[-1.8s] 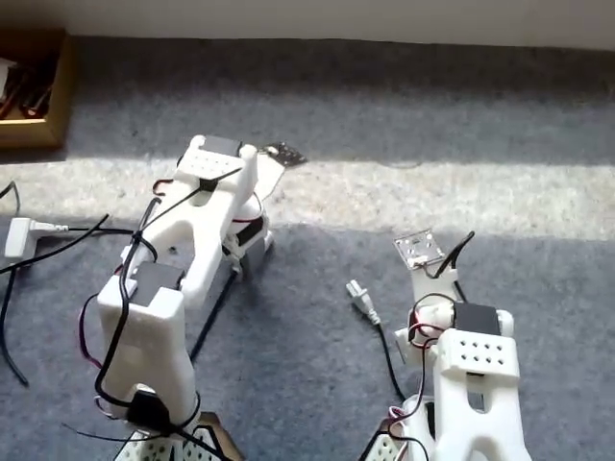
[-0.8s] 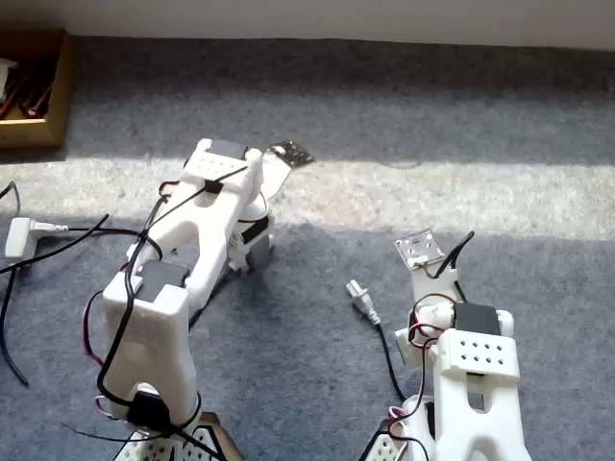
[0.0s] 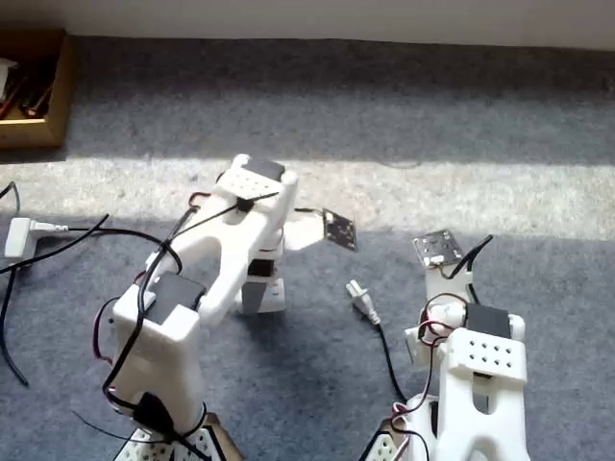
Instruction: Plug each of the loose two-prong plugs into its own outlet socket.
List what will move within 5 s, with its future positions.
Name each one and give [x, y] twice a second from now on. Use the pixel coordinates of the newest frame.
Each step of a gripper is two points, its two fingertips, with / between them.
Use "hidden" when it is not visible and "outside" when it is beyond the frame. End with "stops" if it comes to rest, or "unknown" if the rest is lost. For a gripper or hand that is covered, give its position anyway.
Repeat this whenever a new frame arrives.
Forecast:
white two-prong plug: [363, 302] hidden hidden hidden hidden hidden [363, 302] [361, 289] [340, 275] [266, 272] [260, 266]
left gripper: [252, 285]/[251, 313] [225, 296]/[244, 321] [197, 308]/[237, 329] [170, 319]/[231, 337] [149, 319]/[218, 320] [152, 318]/[221, 320] [154, 319]/[224, 321] [156, 303]/[225, 307] [152, 272]/[223, 280] [134, 215]/[220, 231] [131, 215]/[234, 240]
right gripper: [443, 319]/[423, 325] [421, 312]/[399, 320] [399, 305]/[375, 316] [377, 298]/[352, 312] [377, 304]/[351, 334] [376, 307]/[356, 327] [376, 307]/[360, 319] [373, 292]/[359, 302] [353, 277]/[340, 287] [283, 270]/[272, 283] [277, 264]/[266, 277]

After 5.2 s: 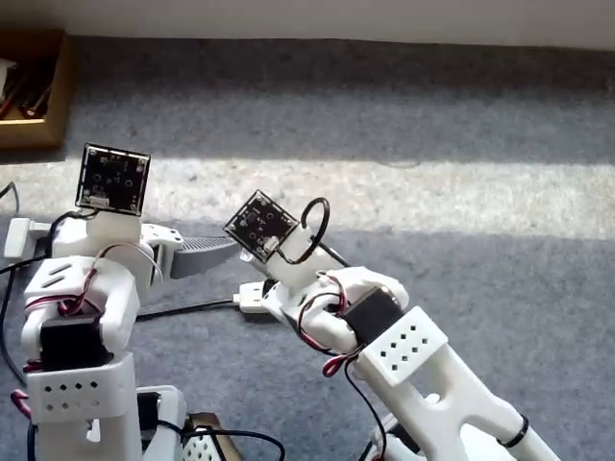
white two-prong plug: [258, 263] [250, 294] [254, 282] [268, 278] [312, 291] [344, 306] [351, 318] stops
left gripper: [130, 215]/[240, 244] [159, 235]/[259, 271] [160, 240]/[260, 263] [127, 243]/[228, 255] [114, 245]/[216, 252] [116, 247]/[217, 256] [116, 248]/[218, 258] [120, 255]/[220, 267] [117, 261]/[216, 273] [110, 284]/[205, 288] [107, 295]/[200, 296]
right gripper: [275, 261]/[263, 275] [262, 283]/[253, 298] [271, 275]/[261, 289] [288, 270]/[279, 283] [332, 282]/[324, 294] [371, 302]/[362, 325] [415, 310]/[401, 335] [408, 300]/[399, 327] [414, 293]/[407, 322] [373, 303]/[359, 324] [357, 309]/[341, 326]

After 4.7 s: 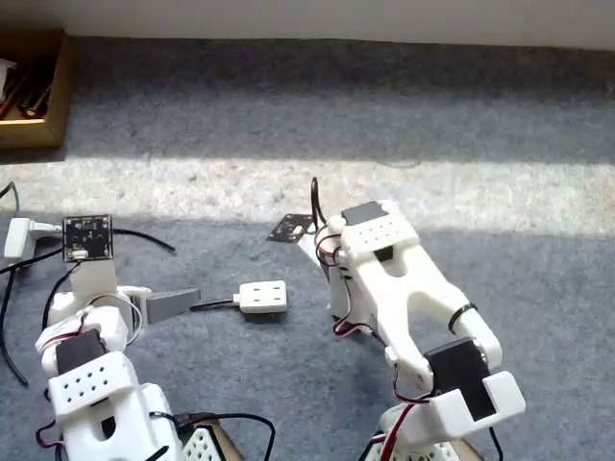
white two-prong plug: [351, 318] [351, 318] [351, 318] [348, 275] [248, 214] [251, 260] [239, 279] [278, 298] [327, 325] [338, 337] [339, 342]
left gripper: [107, 293]/[200, 294] [108, 297]/[201, 298] [109, 301]/[202, 302] [104, 293]/[198, 293] [85, 232]/[192, 229] [120, 216]/[232, 240] [145, 243]/[245, 258] [118, 244]/[221, 238] [94, 239]/[201, 220] stops
right gripper: [357, 307]/[339, 325] [358, 311]/[343, 327] [359, 314]/[346, 329] [356, 274]/[343, 291] [263, 211]/[252, 226] [268, 259]/[257, 274] [258, 269]/[248, 285] [296, 289]/[288, 303] [351, 322]/[346, 347] [365, 335]/[361, 371] [361, 337]/[354, 371]

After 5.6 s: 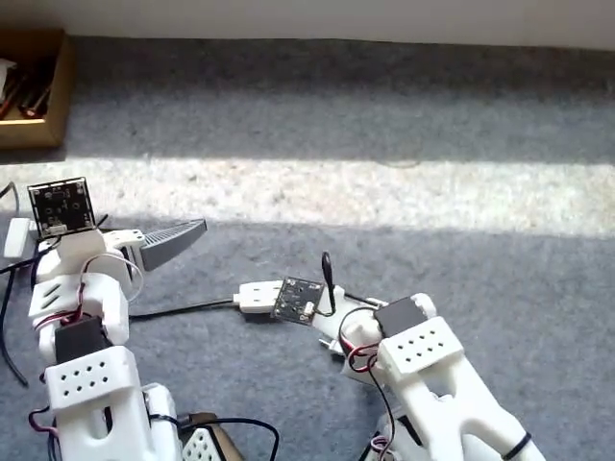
white two-prong plug: [340, 348] [344, 346] [349, 345] [284, 278] [254, 266] [243, 266] [272, 302] [293, 322] [310, 335] [324, 346] [323, 345]
left gripper: [98, 239]/[207, 224] [97, 240]/[205, 225] [96, 241]/[203, 226] [102, 231]/[211, 218] [123, 227]/[232, 236] [139, 236]/[244, 247] [117, 234]/[227, 236] [101, 237]/[210, 233] [87, 243]/[194, 233] [72, 255]/[176, 236] [57, 283]/[154, 248]
right gripper: [355, 339]/[344, 370] [357, 339]/[346, 363] [358, 339]/[349, 355] [297, 275]/[288, 289] [270, 264]/[260, 279] [260, 258]/[251, 275] [288, 293]/[281, 308] [309, 313]/[305, 332] [327, 326]/[324, 351] [342, 337]/[341, 367] [338, 336]/[340, 369]

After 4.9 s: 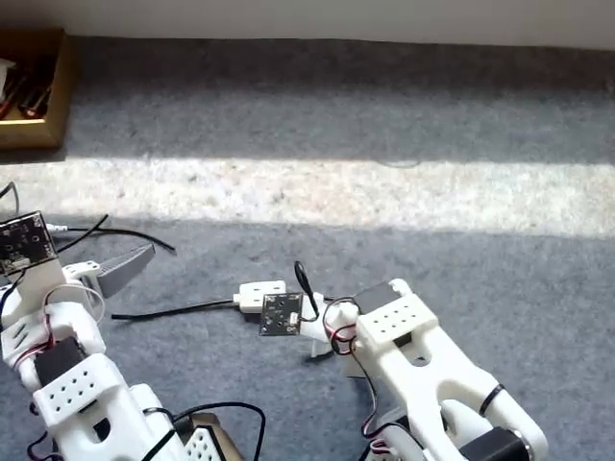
white two-prong plug: [324, 346] [319, 345] [318, 350] [319, 350] [296, 305] [269, 276] [257, 280] [256, 287] [258, 288] [268, 287] [279, 286]
left gripper: [57, 283]/[154, 248] [55, 284]/[153, 248] [51, 287]/[148, 250] [52, 286]/[149, 252] [62, 275]/[160, 246] [85, 250]/[193, 247] [121, 238]/[233, 264] [139, 243]/[248, 275] [140, 248]/[247, 276] [139, 246]/[246, 271] [138, 243]/[246, 266]
right gripper: [343, 337]/[347, 374] [327, 337]/[324, 362] [324, 342]/[322, 367] [323, 342]/[319, 361] [303, 300]/[296, 316] [279, 272]/[270, 287] [270, 277]/[262, 292] [271, 284]/[262, 300] [273, 285]/[265, 300] [284, 284]/[275, 300] [295, 283]/[286, 299]

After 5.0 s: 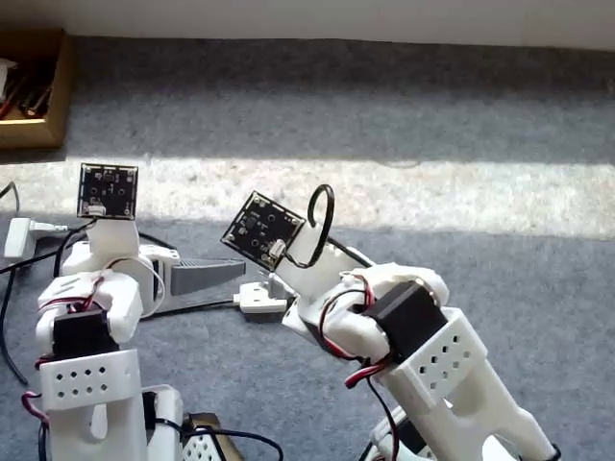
white two-prong plug: [279, 286] [281, 290] [283, 293] [252, 286] [237, 281] [243, 284] [246, 285] hidden hidden hidden hidden
left gripper: [138, 243]/[246, 266] [131, 242]/[239, 260] [124, 241]/[232, 254] [124, 242]/[233, 255] [128, 243]/[236, 258] [140, 248]/[245, 268] [149, 258]/[250, 280] [127, 277]/[224, 279] [104, 296]/[197, 279] [46, 288]/[114, 282] [0, 281]/[48, 284]
right gripper: [295, 283]/[286, 299] [297, 286]/[288, 301] [298, 288]/[290, 303] [268, 280]/[260, 296] [250, 275]/[243, 292] [254, 276]/[246, 292] [254, 272]/[246, 288] [250, 255]/[242, 270] [247, 237]/[237, 253] [254, 233]/[245, 249] [259, 230]/[251, 246]

